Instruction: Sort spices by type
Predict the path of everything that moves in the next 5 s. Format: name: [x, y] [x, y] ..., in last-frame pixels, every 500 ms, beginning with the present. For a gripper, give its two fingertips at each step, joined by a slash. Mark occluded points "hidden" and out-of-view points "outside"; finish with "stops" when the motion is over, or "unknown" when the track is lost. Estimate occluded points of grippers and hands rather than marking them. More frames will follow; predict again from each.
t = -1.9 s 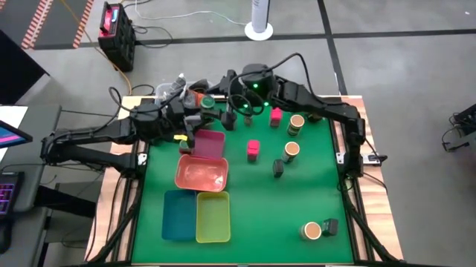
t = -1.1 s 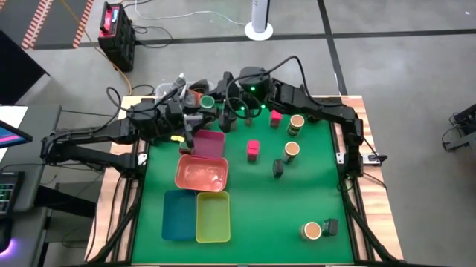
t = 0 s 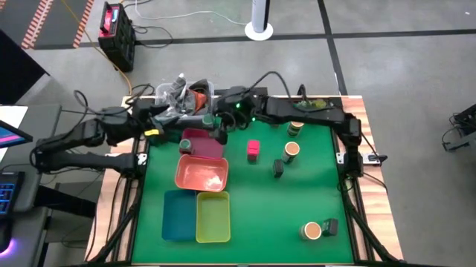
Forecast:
green-lidded spice jar: [209, 125] [209, 133] [208, 141] [209, 143] stops
robot's left gripper: [171, 107]/[180, 117] [171, 108]/[180, 118] [171, 109]/[180, 119] [171, 110]/[180, 119] [171, 109]/[180, 119] [174, 113]/[182, 123] [192, 132]/[198, 144] [203, 130]/[207, 143] [203, 131]/[207, 144] [203, 134]/[207, 146] [203, 137]/[207, 148]
robot's right gripper: [202, 128]/[204, 117] [199, 134]/[204, 124] [199, 142]/[204, 133] [201, 138]/[206, 129] [202, 143]/[207, 132] [210, 138]/[217, 123] [239, 141]/[246, 128] [251, 145]/[261, 135] [249, 151]/[264, 143] [244, 156]/[259, 149] [246, 151]/[262, 145]

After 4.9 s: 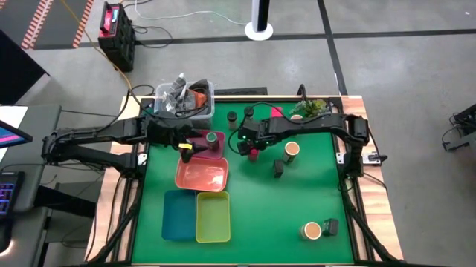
pink-lidded spice tin: [253, 151] [255, 151] [251, 153] [238, 147] [231, 154] [225, 152] [225, 153] [219, 153] [211, 154] [203, 160] [196, 165]
robot's left gripper: [203, 137]/[207, 148] [203, 136]/[207, 148] [205, 145]/[206, 157] [207, 144]/[207, 157] [220, 141]/[220, 155] [223, 146]/[222, 159] [223, 147]/[222, 157] [222, 150]/[222, 159] [209, 152]/[210, 160] [196, 155]/[199, 162] [193, 161]/[197, 168]
robot's right gripper: [245, 150]/[261, 144] [247, 154]/[261, 148] [247, 160]/[253, 153] [237, 154]/[240, 143] [229, 161]/[231, 149] [222, 159]/[224, 147] [222, 161]/[223, 149] [221, 166]/[222, 153] [226, 154]/[229, 136] [227, 140]/[233, 122] [230, 131]/[240, 115]

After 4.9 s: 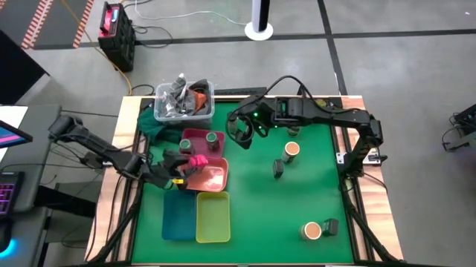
pink-lidded spice tin: [196, 165] [196, 165] [193, 172] stops
pink-lidded spice tin: hidden hidden hidden hidden [276, 117] [276, 117] [276, 117] [276, 117] [273, 119] [263, 130] [254, 142]
robot's left gripper: [193, 161]/[197, 168] [192, 163]/[197, 170] [192, 167]/[198, 176] [193, 165]/[198, 175] [192, 148]/[197, 158] [193, 149]/[198, 159] [194, 151]/[199, 159] [194, 152]/[199, 160] [194, 157]/[199, 166] [194, 154]/[198, 164] [192, 142]/[196, 152]
robot's right gripper: [230, 133]/[239, 116] [230, 131]/[240, 115] [231, 132]/[240, 115] [236, 132]/[245, 115] [254, 118]/[266, 106] [269, 115]/[284, 108] [269, 115]/[284, 110] [268, 118]/[283, 114] [268, 120]/[281, 117] [263, 127]/[273, 123] [252, 150]/[259, 143]

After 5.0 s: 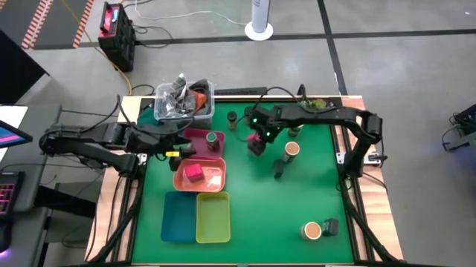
pink-lidded spice tin: [254, 142] [228, 152] [217, 166] [208, 172] stops
robot's left gripper: [192, 142]/[196, 152] [191, 135]/[195, 145] [190, 131]/[195, 142] [193, 144]/[194, 156] [191, 145]/[193, 157] [192, 143]/[194, 155] [199, 152]/[202, 162] [204, 145]/[208, 156] [206, 141]/[210, 152] [206, 137]/[210, 149] [207, 141]/[211, 152]
robot's right gripper: [252, 150]/[259, 143] [226, 161]/[231, 152] [217, 175]/[222, 166] [207, 180]/[212, 170] [211, 179]/[213, 167] [212, 179]/[213, 167] [219, 177]/[220, 165] [224, 166]/[227, 154] [236, 146]/[242, 135] [241, 130]/[249, 121] [233, 119]/[240, 108]

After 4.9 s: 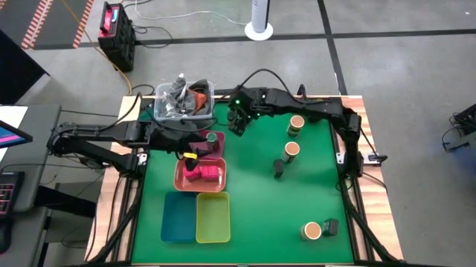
black-lidded spice jar: hidden hidden [248, 117] [247, 118] [247, 118] [245, 126] [241, 140] [231, 157] [227, 158] [226, 158] [215, 156]
robot's left gripper: [207, 141]/[211, 152] [209, 141]/[212, 152] [211, 140]/[214, 151] [209, 134]/[212, 146] [203, 141]/[205, 152] [203, 142]/[203, 155] [210, 142]/[214, 153] [222, 151]/[222, 163] [225, 156]/[226, 168] [225, 155]/[225, 166] [218, 157]/[219, 163]
robot's right gripper: [232, 121]/[239, 110] [245, 114]/[255, 102] [242, 113]/[252, 100] [240, 120]/[250, 108] [244, 120]/[250, 113] [251, 131]/[256, 122] [241, 144]/[246, 134] [230, 158]/[234, 147] [227, 163]/[230, 152] [224, 164]/[227, 153] [227, 162]/[232, 149]

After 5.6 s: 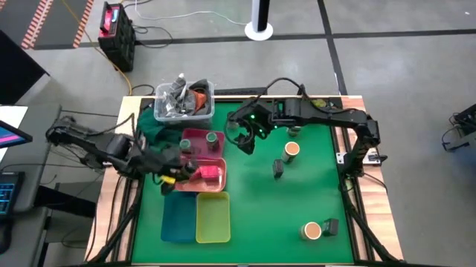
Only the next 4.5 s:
black-lidded spice jar: [189, 168] [182, 188] [182, 198] [186, 203] [187, 203] [184, 212] [180, 221] [178, 227] stops
robot's left gripper: [187, 171]/[188, 178] [182, 190]/[183, 197] [183, 200]/[184, 207] [189, 201]/[191, 208] [190, 201]/[193, 212] [189, 201]/[193, 212] [187, 207]/[190, 216] [183, 208]/[188, 217] [182, 209]/[188, 217] [183, 211]/[189, 220]
robot's right gripper: [234, 141]/[240, 127] [234, 134]/[241, 121] [230, 135]/[238, 123] [239, 153]/[245, 139] [252, 170]/[257, 154] [252, 174]/[257, 158] [250, 174]/[255, 158] [248, 172]/[253, 156] stops

